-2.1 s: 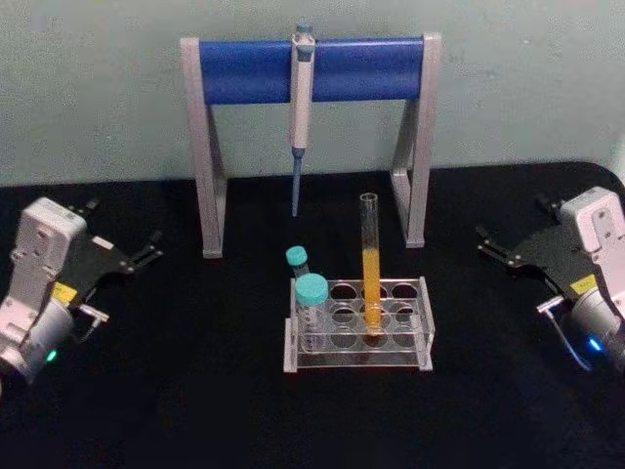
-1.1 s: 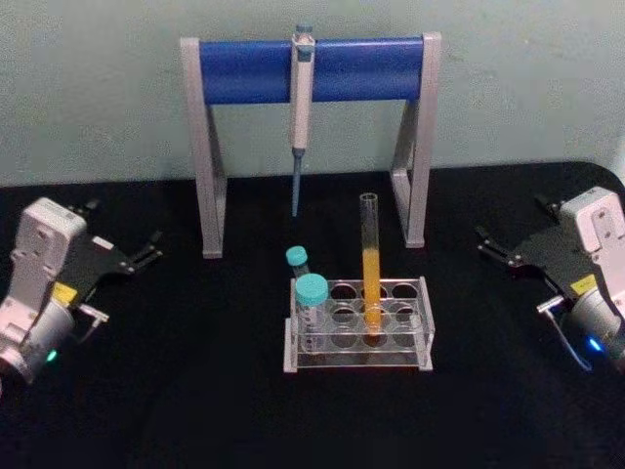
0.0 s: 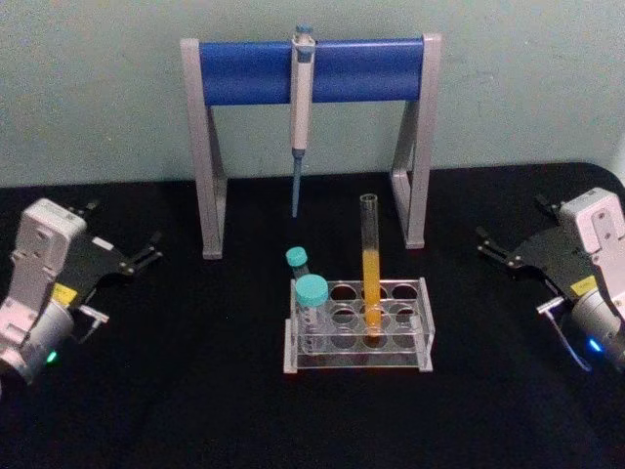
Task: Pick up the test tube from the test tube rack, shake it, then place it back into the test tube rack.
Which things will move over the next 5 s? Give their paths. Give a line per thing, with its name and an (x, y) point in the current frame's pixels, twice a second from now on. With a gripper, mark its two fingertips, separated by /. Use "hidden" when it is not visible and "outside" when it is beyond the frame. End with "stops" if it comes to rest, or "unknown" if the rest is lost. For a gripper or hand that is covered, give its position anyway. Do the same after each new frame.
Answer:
robot's right gripper: (486, 238)/(541, 207) (483, 242)/(537, 211) (458, 257)/(510, 228) (416, 280)/(462, 255) (379, 274)/(422, 247) (354, 277)/(395, 249) (342, 279)/(382, 248) (340, 278)/(379, 246) (343, 275)/(376, 249) (353, 267)/(367, 256) (356, 265)/(366, 258)

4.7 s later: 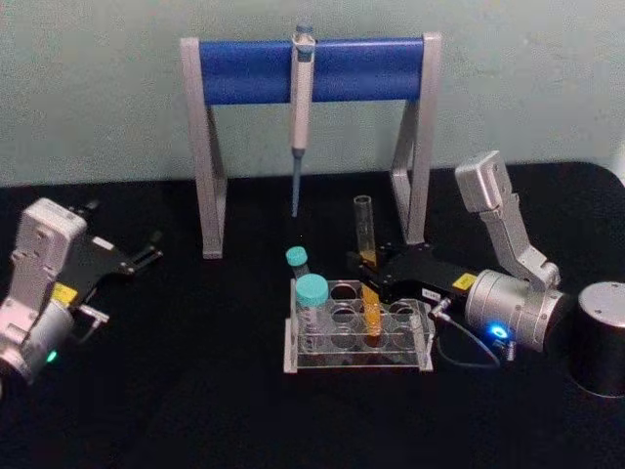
glass test tube with orange liquid: (368, 266) (368, 266) (368, 269) (373, 265) (378, 238) (382, 207) (393, 221) (404, 234) (368, 215) (373, 191) (374, 195)
robot's right gripper: (356, 265)/(366, 258) (356, 265)/(366, 258) (357, 266)/(366, 258) (361, 259)/(371, 251) (365, 231)/(376, 222) (369, 203)/(380, 194) (381, 201)/(392, 191) (389, 237)/(399, 227) (342, 216)/(352, 206) (366, 187)/(377, 178) (379, 189)/(390, 181)

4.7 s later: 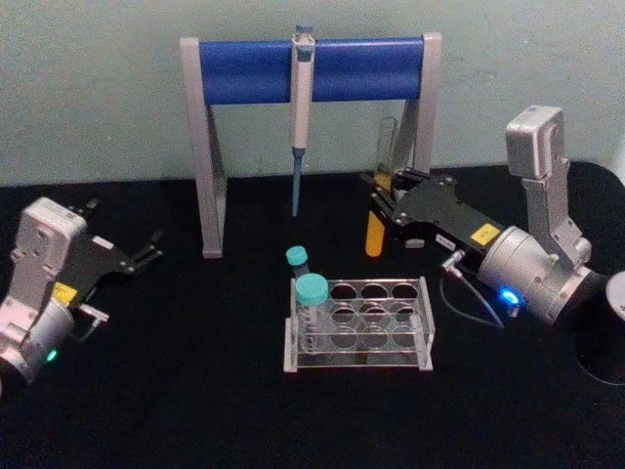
glass test tube with orange liquid: (381, 187) (370, 201) (359, 215) (359, 220) (376, 211) (392, 203) (409, 212) (367, 206) (373, 188) (390, 177) (391, 179)
robot's right gripper: (369, 187)/(380, 179) (394, 195)/(406, 187) (368, 237)/(379, 226) (344, 195)/(356, 186) (373, 182)/(384, 175) (376, 185)/(388, 178) (396, 213)/(408, 204) (343, 226)/(353, 217) (366, 177)/(377, 170) (380, 177)/(392, 170) (378, 179)/(390, 172)

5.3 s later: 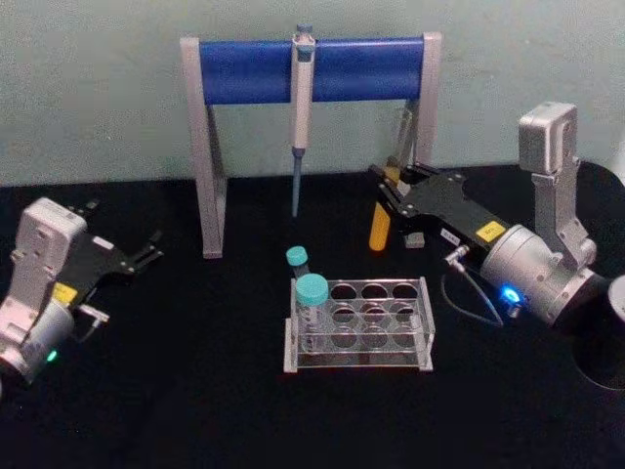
glass test tube with orange liquid: (391, 180) (390, 182) (389, 184) (388, 188) (389, 197) (391, 213) (386, 222) (383, 227) (379, 236) (377, 246) (375, 257)
robot's right gripper: (378, 179)/(390, 172) (377, 181)/(389, 173) (376, 181)/(388, 173) (375, 181)/(387, 173) (378, 189)/(389, 181) (378, 209)/(389, 201) (374, 221)/(385, 213) (372, 225)/(383, 218) (368, 234)/(379, 226) (365, 247)/(376, 239) (365, 257)/(375, 249)

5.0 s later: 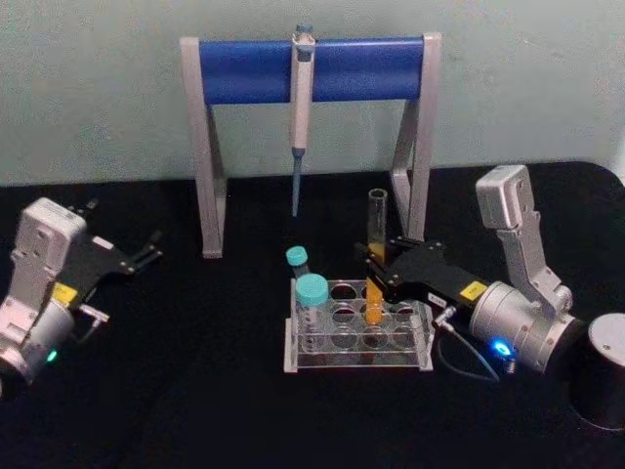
glass test tube with orange liquid: (375, 257) (373, 261) (372, 265) stops
robot's right gripper: (365, 257)/(375, 249) (364, 266)/(374, 259) (363, 269)/(374, 262) (359, 272)/(377, 259) (348, 279)/(387, 251) (346, 281)/(390, 250) (356, 286)/(400, 252) (427, 272)/(479, 242) (465, 292)/(521, 269) (451, 309)/(504, 288) (450, 310)/(503, 289)

